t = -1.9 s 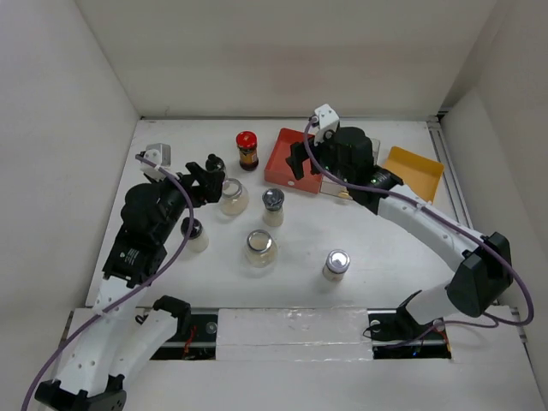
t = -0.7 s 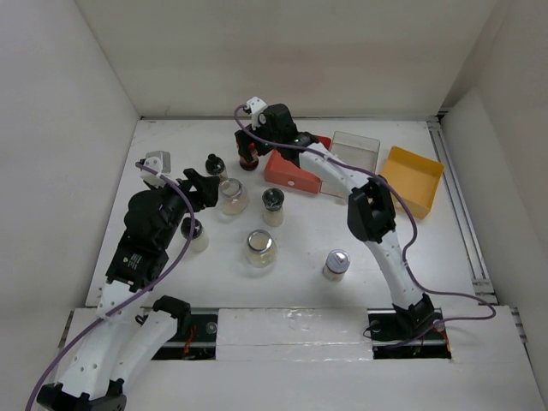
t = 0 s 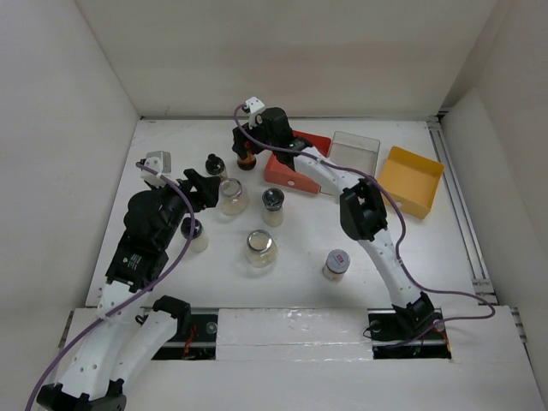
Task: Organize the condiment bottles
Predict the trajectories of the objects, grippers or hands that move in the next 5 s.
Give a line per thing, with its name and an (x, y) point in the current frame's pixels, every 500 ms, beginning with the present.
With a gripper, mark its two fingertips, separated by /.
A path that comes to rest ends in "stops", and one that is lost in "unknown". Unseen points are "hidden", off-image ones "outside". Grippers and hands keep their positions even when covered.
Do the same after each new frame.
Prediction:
red-lidded sauce jar: (246, 151) (241, 155) (280, 129) (292, 137) stops
gray-lidded shaker: (273, 207) (273, 207) (273, 207) (273, 207) (273, 207) (273, 207) (273, 207) (273, 207) (274, 205) (297, 162) (313, 145)
robot's right gripper: (232, 149)/(250, 138) (231, 147)/(246, 138) (270, 117)/(286, 110) (286, 123)/(303, 118) (286, 126)/(303, 121) (274, 124)/(297, 115) (261, 178)/(283, 160) (265, 214)/(285, 197) (265, 206)/(280, 194) (282, 161)/(300, 152) (309, 134)/(327, 130)

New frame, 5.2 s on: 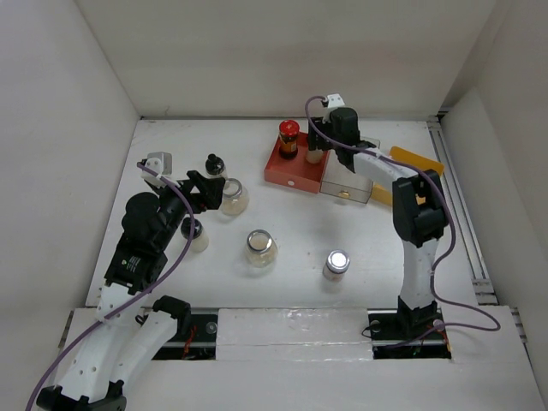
round glass jar: (233, 197) (233, 197) (233, 197) (233, 197) (233, 197) (243, 192) (279, 142) (290, 151) (292, 160) stops
robot's left gripper: (194, 179)/(222, 178) (195, 179)/(222, 178) (171, 180)/(194, 173) (173, 180)/(198, 173) (177, 180)/(202, 174) (179, 180)/(204, 174) (180, 180)/(204, 174) stops
robot's right gripper: (307, 138)/(324, 135) (301, 129)/(325, 123) (227, 186)/(244, 165) (226, 205)/(241, 185) (222, 200)/(237, 182) (229, 198)/(242, 182) (275, 136)/(294, 126) (283, 146)/(301, 138) (283, 158)/(302, 151) (274, 150)/(299, 140) (215, 173)/(233, 155)

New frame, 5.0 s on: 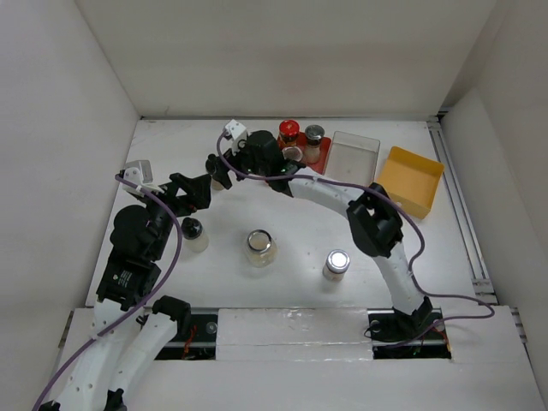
black-capped bottle of brown spice: (217, 172) (217, 172) (217, 172) (257, 154) (333, 126) (346, 139) (342, 143) stops
robot's left gripper: (179, 180)/(208, 174) (179, 180)/(209, 174) (180, 180)/(209, 174) (160, 183)/(189, 173) (167, 183)/(196, 174) (170, 182)/(198, 174) (171, 182)/(200, 174) (168, 182)/(198, 173) (169, 182)/(199, 173) (173, 182)/(203, 174) (175, 182)/(205, 174)
robot's right gripper: (214, 175)/(231, 157) (205, 175)/(221, 158) (208, 172)/(220, 160) (242, 137)/(255, 126) (339, 123)/(357, 122) (342, 135)/(358, 135) (330, 134)/(354, 133) (280, 162)/(294, 153) (261, 253)/(274, 227) (258, 259)/(269, 234) (249, 250)/(260, 228)

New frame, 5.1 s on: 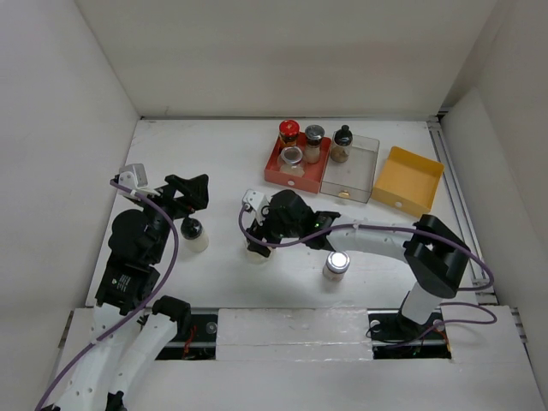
round glass jar: (259, 247) (277, 221) (333, 161) (341, 162) (339, 166) (338, 170) stops
black-capped bottle of white powder: (194, 235) (194, 235) (194, 235) (194, 235) (194, 235) (194, 235) (194, 235) (194, 235) (193, 234) (205, 223) (295, 172)
robot's left gripper: (175, 182)/(205, 174) (175, 182)/(205, 174) (176, 182)/(206, 174) (175, 182)/(205, 175) (176, 182)/(206, 175) (176, 182)/(206, 175) (169, 181)/(190, 174) (155, 185)/(184, 173) (155, 185)/(183, 173) (155, 185)/(184, 173) (171, 181)/(200, 174)
robot's right gripper: (249, 248)/(258, 228) (259, 218)/(273, 199) (327, 149)/(349, 142) (329, 153)/(350, 149) (328, 160)/(349, 155) (326, 154)/(352, 149) (237, 206)/(250, 184) (197, 235)/(204, 210) (181, 237)/(187, 211) (191, 240)/(196, 222) (282, 142)/(298, 127)

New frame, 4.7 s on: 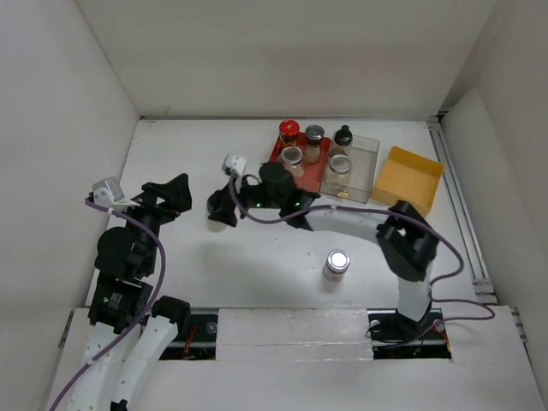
black-capped bottle of white powder: (217, 213) (354, 141) (379, 156) (393, 163) stops
small silver-lidded jar: (336, 265) (336, 265) (336, 265) (336, 265) (336, 265) (336, 265) (336, 265) (336, 265) (345, 255) (395, 202) (414, 181)
robot's left gripper: (156, 185)/(184, 173) (193, 179)/(222, 177) stops
robot's right gripper: (208, 215)/(215, 197) (351, 125)/(373, 123) (400, 153)/(420, 160) (388, 150)/(407, 157) (380, 148)/(402, 155) (378, 143)/(406, 149) (335, 219)/(361, 214) (322, 270)/(346, 256) (330, 257)/(349, 247) (399, 164)/(422, 169) (409, 175)/(428, 182)

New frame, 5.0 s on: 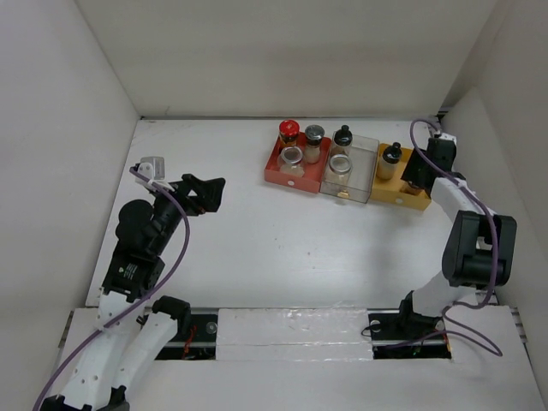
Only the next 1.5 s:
robot's right gripper: (409, 175)/(428, 182) (406, 159)/(433, 170) (318, 165)/(341, 149) (283, 259)/(298, 239)

